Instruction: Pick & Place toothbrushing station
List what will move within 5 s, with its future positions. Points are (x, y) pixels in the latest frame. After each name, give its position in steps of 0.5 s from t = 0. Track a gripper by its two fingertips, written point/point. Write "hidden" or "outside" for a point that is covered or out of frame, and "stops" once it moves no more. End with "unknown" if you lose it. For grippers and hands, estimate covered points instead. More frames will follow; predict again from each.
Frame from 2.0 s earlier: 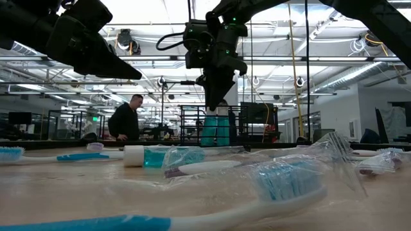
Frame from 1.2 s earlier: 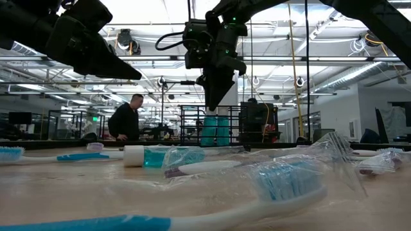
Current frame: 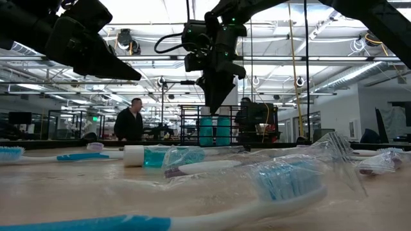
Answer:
teal mouthwash bottle with white cap: (164, 157) (164, 157) (164, 157) (164, 157) (164, 157) (165, 157) (181, 157) (200, 158) (183, 156) (177, 154) (181, 154)
wrapped purple and white toothbrush: (230, 164) (230, 164) (230, 164) (230, 164) (230, 164) (230, 164) (236, 164) (244, 165) stops
robot's left gripper: (142, 77)/(141, 76) (143, 77)/(142, 77) (132, 81)/(129, 79) (132, 129)/(128, 127) (124, 157)/(121, 156) (131, 159)/(127, 157) (183, 165)/(179, 164) (198, 152)/(194, 154) (172, 146)/(163, 153) (159, 136)/(150, 143) (175, 147)/(167, 154)
robot's right gripper: (215, 117)/(212, 117) (213, 83)/(210, 83) (242, 31)/(232, 39) (292, 89)/(276, 92) (292, 88)/(275, 91) (303, 90)/(286, 94) (316, 93)/(297, 96) (349, 88)/(324, 92) (353, 89)/(329, 92) (353, 129)/(328, 126) (339, 120)/(321, 120)

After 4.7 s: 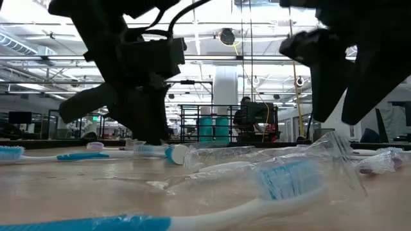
teal mouthwash bottle with white cap: (177, 154) (184, 154) (191, 154) (198, 154) (199, 154) (199, 153) (201, 153) (204, 152) (208, 147) (193, 108) (168, 54)
robot's left gripper: (167, 140)/(159, 147) (175, 150)/(167, 157) (182, 158)/(173, 165) (200, 152)/(193, 158) (183, 143)/(173, 152) (191, 140)/(174, 156) (193, 150)/(178, 162) (188, 156)/(180, 163) (190, 157)/(186, 163) (190, 116)/(189, 118) (166, 61)/(165, 59)
robot's right gripper: (344, 141)/(321, 137) (334, 101)/(318, 104) (325, 98)/(310, 100) (325, 97)/(311, 100) (332, 99)/(316, 101) (337, 99)/(320, 102) (338, 100)/(320, 103) (338, 99)/(320, 102) (337, 99)/(320, 102) (341, 98)/(322, 100) (296, 77)/(283, 79)

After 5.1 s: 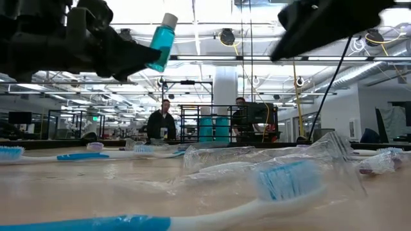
teal mouthwash bottle with white cap: (162, 43) (161, 41) (164, 48) (166, 56) (167, 57) (167, 59) (167, 59) (166, 60) (167, 62) stops
robot's left gripper: (163, 57)/(162, 54) (162, 56)/(161, 53) (165, 63)/(164, 60) (166, 69)/(165, 67) (167, 72)/(166, 70) (167, 73)/(166, 71) (167, 73)/(166, 71) (168, 73)/(167, 71) (167, 77)/(166, 75) stops
robot's right gripper: (280, 67)/(268, 69) (212, 41)/(210, 45) (193, 31)/(191, 38) (183, 50)/(179, 56) (178, 44)/(176, 51) (175, 41)/(173, 47) (172, 52)/(170, 56) (173, 56)/(171, 58) (172, 45)/(170, 50) (176, 44)/(174, 49) (176, 45)/(174, 49)

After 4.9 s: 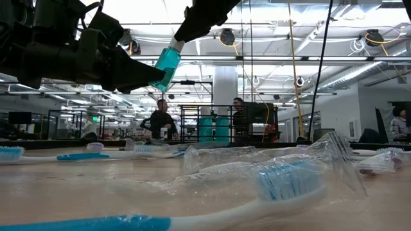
teal mouthwash bottle with white cap: (168, 64) (168, 64) (167, 65) (167, 66) (167, 66) (167, 67) (170, 69) (176, 73) (188, 75) (204, 75) (217, 77)
robot's left gripper: (167, 77)/(166, 75) (167, 77)/(166, 75) (167, 77)/(166, 75) (167, 78)/(166, 76) (167, 79)/(166, 78) (167, 79)/(167, 77) (167, 79)/(166, 77) (167, 82)/(164, 78) (157, 85)/(153, 80) stops
robot's right gripper: (176, 45)/(174, 49) (177, 47)/(174, 51) (177, 48)/(175, 52) (175, 63)/(173, 65) (176, 54)/(173, 57) (176, 56)/(174, 58) (179, 59)/(177, 60) (185, 63)/(183, 64) (203, 55)/(202, 55) (218, 64)/(217, 64) (219, 69)/(219, 70)

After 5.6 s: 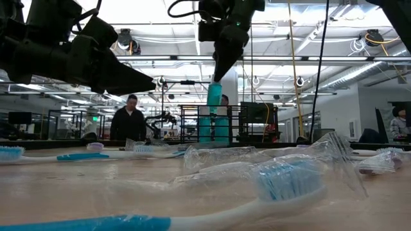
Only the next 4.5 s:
teal mouthwash bottle with white cap: (215, 94) (214, 97) (214, 108) (214, 116) (214, 119) (214, 122) (214, 125) stops
robot's right gripper: (218, 85)/(217, 86) (216, 86)/(216, 87) (216, 100)/(215, 101) (217, 108)/(216, 109) (216, 108)/(215, 109) (215, 110)/(214, 111) (214, 119)/(213, 120) stops

